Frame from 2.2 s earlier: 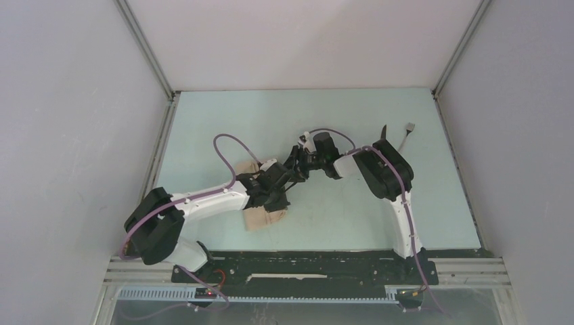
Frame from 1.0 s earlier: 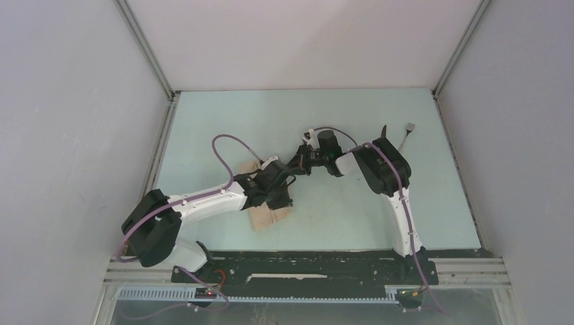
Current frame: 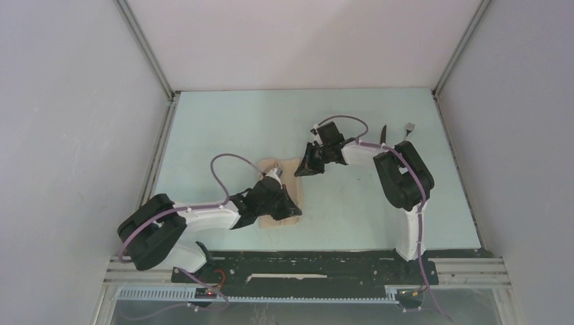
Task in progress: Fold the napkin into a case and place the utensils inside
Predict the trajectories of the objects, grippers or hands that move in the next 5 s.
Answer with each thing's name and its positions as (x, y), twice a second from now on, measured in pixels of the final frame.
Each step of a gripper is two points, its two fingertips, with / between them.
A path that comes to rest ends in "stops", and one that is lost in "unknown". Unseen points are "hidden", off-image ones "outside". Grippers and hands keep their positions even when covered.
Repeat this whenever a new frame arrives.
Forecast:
beige cloth napkin: (281, 192) (275, 192) (290, 189) (299, 189) (297, 190) (294, 190) (293, 190) stops
robot's left gripper: (301, 212)/(301, 212) (295, 209)/(295, 209) (312, 201)/(312, 201) (307, 207)/(307, 207) (297, 211)/(297, 211) (292, 216)/(292, 216) (291, 216)/(291, 216) (286, 219)/(293, 210) (262, 207)/(274, 198) (259, 170)/(275, 161) (252, 171)/(269, 161)
robot's right gripper: (297, 174)/(297, 174) (292, 170)/(292, 170) (308, 163)/(308, 163) (308, 164)/(308, 164) (292, 169)/(292, 169) (288, 175)/(288, 175) (282, 176)/(282, 176) (276, 174)/(282, 175) (277, 166)/(285, 168) (293, 219)/(300, 219) (291, 222)/(296, 223)

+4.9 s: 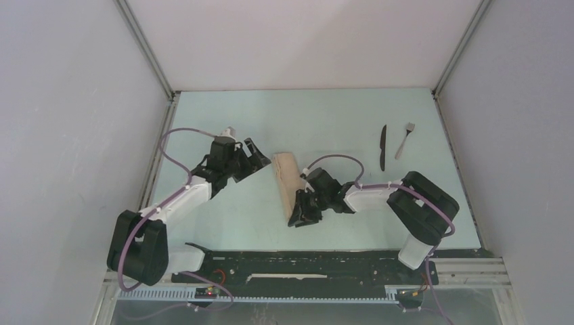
beige cloth napkin: (291, 188) (297, 173) (297, 175) (297, 175) (297, 175) (297, 175) (297, 175) (297, 175) (297, 175) (301, 178) (304, 180)
robot's left gripper: (253, 171)/(269, 161) (246, 173)/(262, 163) (240, 177)/(255, 166) (240, 180)/(255, 170) (239, 182)/(254, 171) (240, 181)/(254, 170) (240, 182)/(254, 171) (240, 183)/(254, 172) (243, 183)/(255, 175) (262, 170)/(268, 166) (277, 169)/(280, 168)
robot's right gripper: (290, 223)/(296, 224) (308, 204)/(319, 203) (276, 154)/(283, 151) (271, 160)/(278, 155) (274, 160)/(279, 156) (273, 162)/(279, 157) (273, 160)/(276, 158) (274, 162)/(277, 159) (275, 160)/(275, 160) (281, 162)/(281, 162) (285, 160)/(285, 160)

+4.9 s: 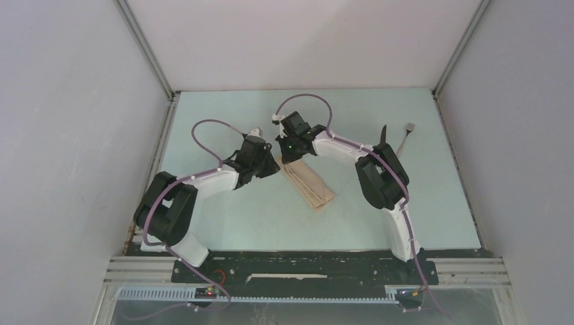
beige cloth napkin: (304, 180) (305, 180) (305, 180) (306, 180) (307, 180) (308, 180) (309, 180) (310, 181) (311, 184) (311, 187) (312, 189)
robot's right gripper: (285, 161)/(285, 161) (285, 160)/(285, 160) (285, 159)/(285, 159) (287, 159)/(287, 159) (289, 159)/(289, 159) (290, 159)/(290, 159) (291, 160)/(291, 160) (292, 161)/(292, 161) (288, 167)/(288, 167) (291, 170)/(291, 170) (288, 174)/(288, 174)

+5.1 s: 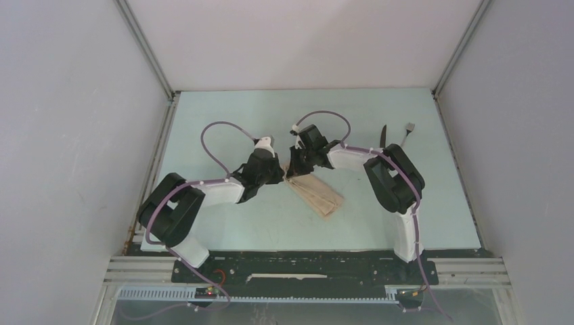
beige cloth napkin: (312, 189) (309, 190) (308, 191) (307, 191) (304, 191) stops
robot's left gripper: (283, 171)/(283, 171) (281, 172)/(281, 172) (277, 177)/(277, 177) (278, 176)/(278, 176) (281, 171)/(281, 171) (268, 177)/(272, 176) (270, 176)/(274, 175) (270, 177)/(273, 176) stops
robot's right gripper: (288, 176)/(288, 176) (284, 177)/(284, 177) (285, 178)/(287, 178) (281, 175)/(282, 175) (275, 179)/(275, 179) (278, 177)/(278, 177) (277, 178)/(277, 178) stops

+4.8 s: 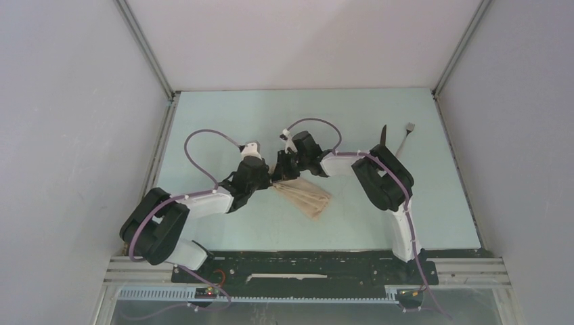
beige cloth napkin: (300, 192) (302, 193) (301, 193) (297, 192) (297, 192) (297, 192) (295, 192) (292, 192) (289, 193) stops
robot's left gripper: (270, 175)/(270, 175) (269, 176)/(269, 176) (271, 176)/(271, 176) (270, 174)/(270, 174) (259, 177)/(264, 175) (261, 179)/(265, 178) (261, 181)/(261, 181) (259, 179)/(259, 179) (258, 177)/(258, 177) (252, 176)/(263, 171) (249, 181)/(251, 180)
robot's right gripper: (271, 181)/(272, 181) (273, 178)/(276, 178) (273, 181)/(273, 182) (266, 177)/(267, 178) (267, 178)/(267, 178) (268, 179)/(268, 179) (265, 179)/(265, 179) (259, 183)/(259, 183) (255, 182)/(255, 182) stops

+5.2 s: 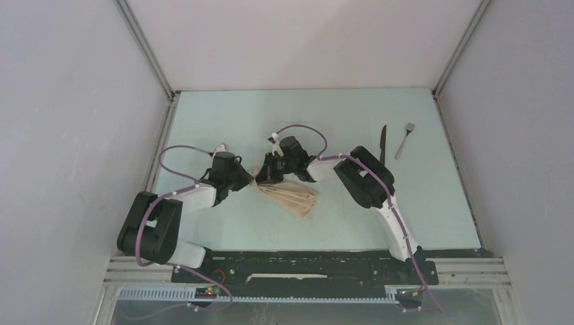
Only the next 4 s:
robot's left gripper: (250, 179)/(252, 177) (254, 177)/(256, 176) (255, 177)/(257, 176) (253, 180)/(257, 177) (245, 185)/(252, 180) (256, 206)/(264, 200) (266, 207)/(274, 195) (273, 204)/(280, 194) (273, 202)/(273, 202)
robot's right gripper: (254, 184)/(254, 184) (261, 187)/(261, 187) (277, 178)/(289, 173) (298, 188)/(306, 184) (292, 198)/(292, 198) (288, 207)/(288, 207) (285, 209)/(285, 209) (284, 210)/(284, 210) (280, 213)/(288, 206)

